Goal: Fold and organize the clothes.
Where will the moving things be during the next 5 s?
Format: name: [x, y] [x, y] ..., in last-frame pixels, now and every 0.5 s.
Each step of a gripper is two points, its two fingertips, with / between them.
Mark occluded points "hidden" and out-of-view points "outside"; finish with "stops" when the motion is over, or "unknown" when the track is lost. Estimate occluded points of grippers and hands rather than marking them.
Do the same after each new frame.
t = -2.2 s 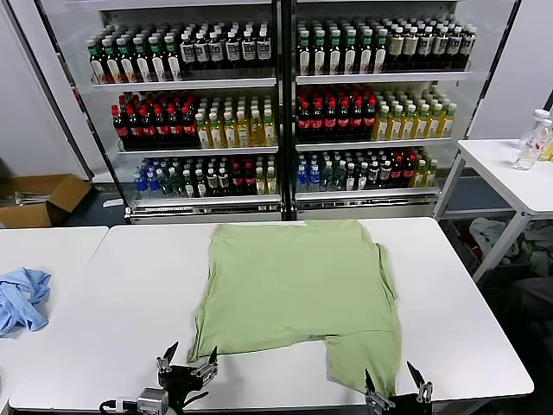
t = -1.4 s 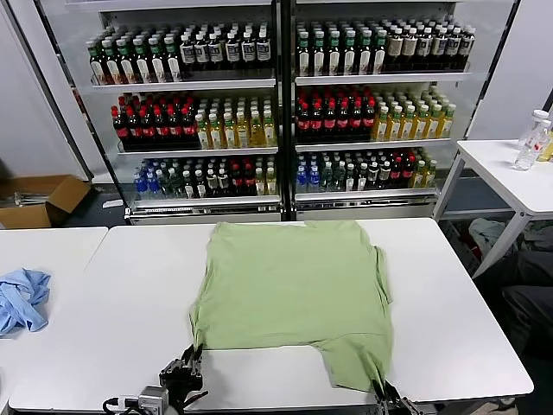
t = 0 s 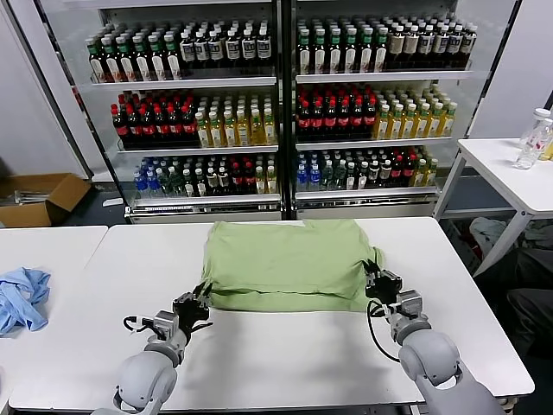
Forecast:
light green polo shirt: [293, 267] [292, 267] [293, 267] [297, 267] [301, 279] [305, 303] [306, 315] [306, 315] [306, 314] [306, 313] [307, 310]
robot's left gripper: [204, 284]/[209, 285] [188, 294]/[211, 299] [190, 299]/[209, 302] [201, 292]/[203, 292] [207, 303]/[208, 304] [197, 350]/[199, 351] [177, 345]/[196, 348] [175, 299]/[208, 302] [191, 270]/[220, 273] [207, 267]/[225, 269] [218, 269]/[220, 269]
robot's right gripper: [372, 262]/[362, 265] [396, 288]/[367, 295] [391, 301]/[375, 303] [387, 306]/[384, 306] [396, 321]/[393, 321] [413, 347]/[406, 349] [425, 302]/[396, 308] [392, 250]/[362, 255] [367, 236]/[340, 240] [362, 247]/[347, 249] [356, 249]/[354, 249]

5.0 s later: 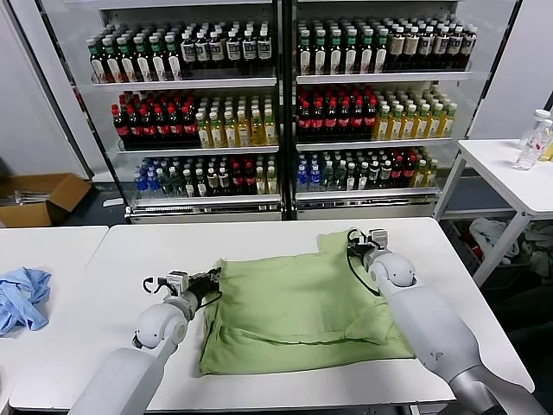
light green polo shirt: [307, 310] [306, 309] [308, 315] [311, 329] [311, 329] [264, 323] [206, 316] [208, 312] [229, 314] stops
robot's left gripper: [218, 269]/[220, 269] [215, 260]/[217, 260] [212, 272]/[213, 273] [213, 304]/[221, 307] [204, 321]/[230, 325] [210, 328]/[217, 328] [126, 298]/[128, 298] [163, 274]/[165, 274] [243, 282]/[250, 281] [218, 278]/[245, 279] [174, 297]/[206, 296]
robot's right gripper: [356, 249]/[354, 249] [359, 234]/[357, 234] [379, 257]/[377, 257] [401, 289]/[388, 290] [418, 298]/[385, 302] [422, 295]/[386, 300] [417, 290]/[382, 294] stops

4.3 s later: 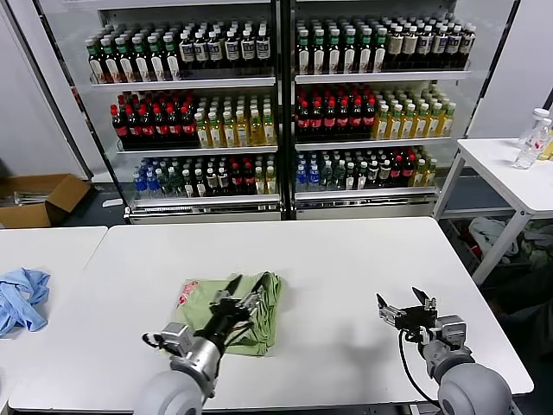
light green polo shirt: [230, 314] [231, 314] [232, 313] [233, 313] [194, 305] [150, 296] [192, 282] [253, 289] [253, 289] [262, 287] [270, 285]
robot's left gripper: [246, 279]/[264, 280] [182, 287]/[214, 286] [170, 308]/[198, 305] [191, 303]/[199, 300] [183, 293]/[184, 292] [95, 257]/[97, 256] [207, 263]/[209, 262] [293, 263]/[303, 263] [224, 256]/[254, 253] [173, 279]/[207, 273] [168, 292]/[202, 287]
robot's right gripper: [416, 290]/[381, 295] [416, 291]/[382, 295] [418, 289]/[383, 294] [420, 289]/[385, 293] [422, 287]/[387, 291] [417, 283]/[381, 287] [425, 283]/[389, 287] [421, 275]/[385, 279] [351, 270]/[320, 273] [304, 282]/[282, 284] [308, 276]/[303, 276]

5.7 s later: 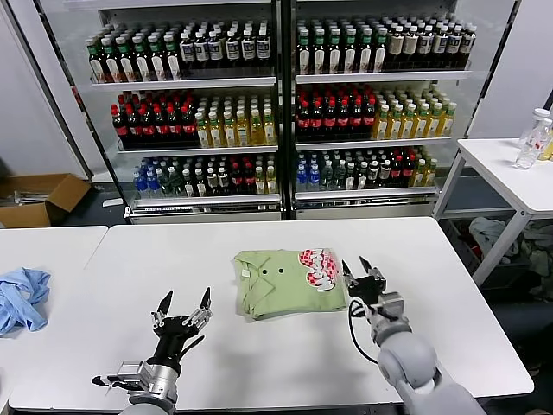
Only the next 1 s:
robot's right gripper: [358, 259]/[346, 262] [394, 267]/[359, 272] [413, 271]/[374, 274]

